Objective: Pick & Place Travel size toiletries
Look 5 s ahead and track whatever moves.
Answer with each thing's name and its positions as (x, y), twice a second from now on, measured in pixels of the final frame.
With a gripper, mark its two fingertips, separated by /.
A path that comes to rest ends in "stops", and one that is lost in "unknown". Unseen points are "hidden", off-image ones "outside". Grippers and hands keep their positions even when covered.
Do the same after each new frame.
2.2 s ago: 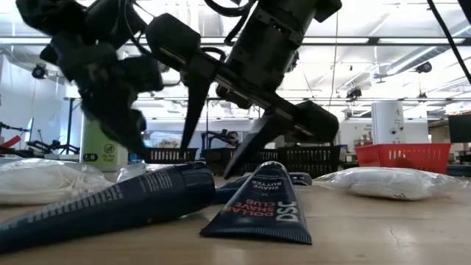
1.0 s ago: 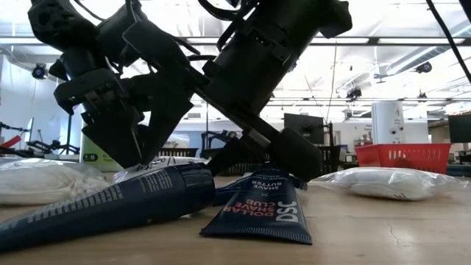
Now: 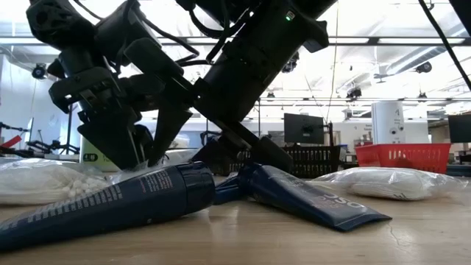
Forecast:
clear bag of cotton toiletries: (153, 170) (147, 164) (163, 112) (142, 77) (157, 53) (163, 55) (160, 55) (155, 63) (160, 70) (161, 90) (162, 109)
robot's left gripper: (138, 183)/(131, 178) (127, 128)/(119, 117) (129, 78)/(126, 67) (136, 25)/(126, 0) (164, 29)/(150, 6) (172, 49)/(157, 27) (166, 48)/(164, 45) (164, 67)/(161, 65) (166, 51)/(166, 49) (155, 81)/(157, 80) (154, 111)/(156, 109)
robot's right gripper: (154, 166)/(169, 179) (164, 153)/(165, 155) (184, 105)/(186, 106) (176, 70)/(178, 71) (181, 45)/(182, 47) (184, 48)/(185, 49) (182, 42)/(184, 45) (187, 26)/(204, 47) outside/(266, 18) (255, 11)/(280, 25) (254, 11)/(282, 27)

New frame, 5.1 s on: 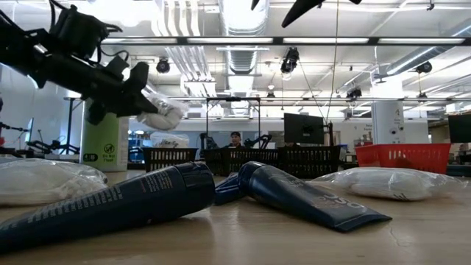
clear bag of cotton toiletries: (162, 112) (173, 128) (178, 142) (176, 148) stops
robot's left gripper: (155, 111)/(157, 110) (167, 127)/(169, 126) (172, 140)/(174, 139) (169, 144)/(174, 143) (164, 141)/(172, 139) (158, 132)/(165, 129) (163, 108)/(168, 101) (147, 112)/(150, 101) (115, 108)/(121, 90) (53, 124)/(55, 104) (51, 145)/(51, 117)
robot's right gripper: (254, 11)/(282, 27) (255, 13)/(281, 28) (253, 13)/(283, 29) (255, 14)/(282, 29) (253, 14)/(284, 31) (253, 14)/(285, 31) (253, 23)/(286, 40) (253, 51)/(282, 61) (259, 66)/(275, 73) (223, 54)/(252, 71) (233, 69)/(269, 86)

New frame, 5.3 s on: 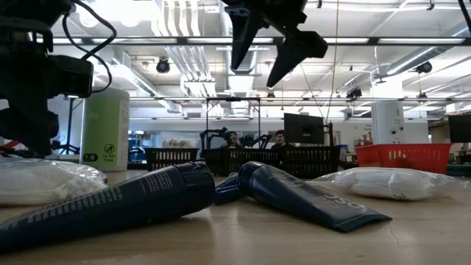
clear bag of cotton toiletries: (43, 182) (43, 182) (43, 182) (43, 182) (43, 182) (49, 173) (82, 134) (115, 94) (141, 41) (156, 9) (163, 3)
robot's left gripper: (44, 150)/(42, 121) (36, 164)/(33, 132) (21, 179)/(16, 145) (18, 178)/(10, 137) (7, 189)/outside (10, 182)/(1, 155) (10, 162)/(9, 161) (80, 75)/(80, 75) (120, 29)/(120, 29) (133, 10)/(133, 9) (146, 1)/(146, 1)
robot's right gripper: (235, 69)/(267, 86) (236, 68)/(266, 85) (235, 63)/(269, 84) (237, 64)/(267, 82) (238, 67)/(270, 86) (241, 73)/(273, 91) (243, 74)/(271, 89) (236, 68)/(263, 86) (205, 40)/(233, 69) outside/(223, 25) outside

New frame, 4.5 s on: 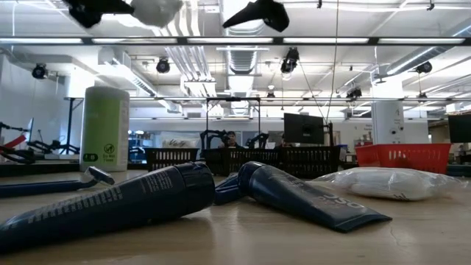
clear bag of cotton toiletries: (156, 9) (163, 3) (169, 21) (174, 33) (178, 40) (181, 44) (182, 47) (183, 51) (184, 55) (185, 60) (187, 62)
robot's left gripper: (133, 10)/(133, 9) (146, 1)/(146, 1) (148, 16)/(148, 17) (157, 27)/(157, 28) (163, 34)/(162, 34) (167, 32)/(166, 32) (167, 38)/(167, 38) (171, 36)/(170, 37) (172, 35)/(171, 36) (174, 32)/(168, 37) (164, 29)/(158, 22)
robot's right gripper: outside/(223, 25) outside outside/(214, 7) outside/(206, 20) outside/(201, 24) (180, 13)/(197, 37) (184, 24)/(198, 41) (187, 30)/(195, 41) (192, 37)/(192, 38) (197, 44)/(197, 45) (198, 45)/(199, 46)

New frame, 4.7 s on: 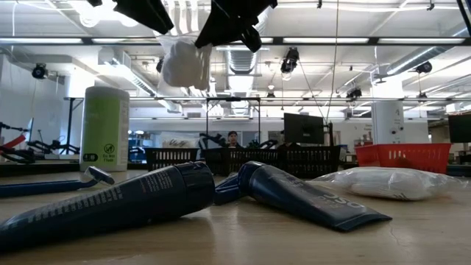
clear bag of cotton toiletries: (185, 62) (188, 63) (190, 64) (192, 65) (196, 67) (214, 70) (233, 46) (255, 28) (258, 28) (261, 28) (263, 28)
robot's left gripper: (171, 27)/(166, 30) (168, 37)/(162, 29) (182, 53)/(177, 47) (180, 52)/(179, 52) (181, 57)/(181, 57) (167, 42)/(169, 36) (192, 29)/(198, 16) (217, 2)/outside (224, 14)/(229, 2) (231, 15)/(234, 3) (238, 27)/(242, 14)
robot's right gripper: (199, 46)/(199, 47) (198, 44)/(199, 45) (198, 44)/(199, 44) (200, 46)/(201, 47) (200, 46)/(201, 47) (222, 56)/(223, 56) (237, 32)/(238, 31) (254, 17)/(255, 16) (257, 19)/(258, 18) stops

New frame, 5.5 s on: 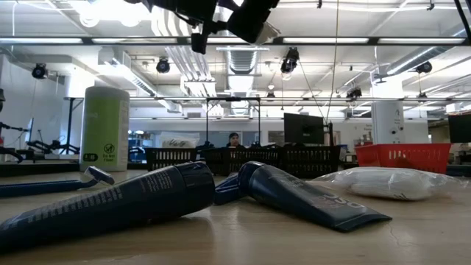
clear bag of cotton toiletries: (261, 29) (260, 30) (260, 30) (255, 35) (246, 46) (200, 76) (177, 96) (176, 112) (176, 129) (173, 137) (169, 144)
robot's left gripper: (243, 28)/(246, 15) (244, 31)/(247, 19) (245, 26)/(246, 23) (243, 29)/(243, 28) (238, 36)/(238, 36) (191, 71)/(191, 71) (175, 85)/(175, 85) (176, 105)/(176, 105) (174, 118)/(174, 118) (169, 133)/(169, 133) (163, 133)/(163, 133)
robot's right gripper: (255, 20)/(256, 19) (253, 21)/(254, 20) (251, 21)/(252, 20) (248, 20)/(251, 16) (239, 9)/outside outside outside/(193, 10) outside/(245, 0) (272, 24)/(275, 26) (277, 30)/(277, 30) (277, 27)/(277, 27)

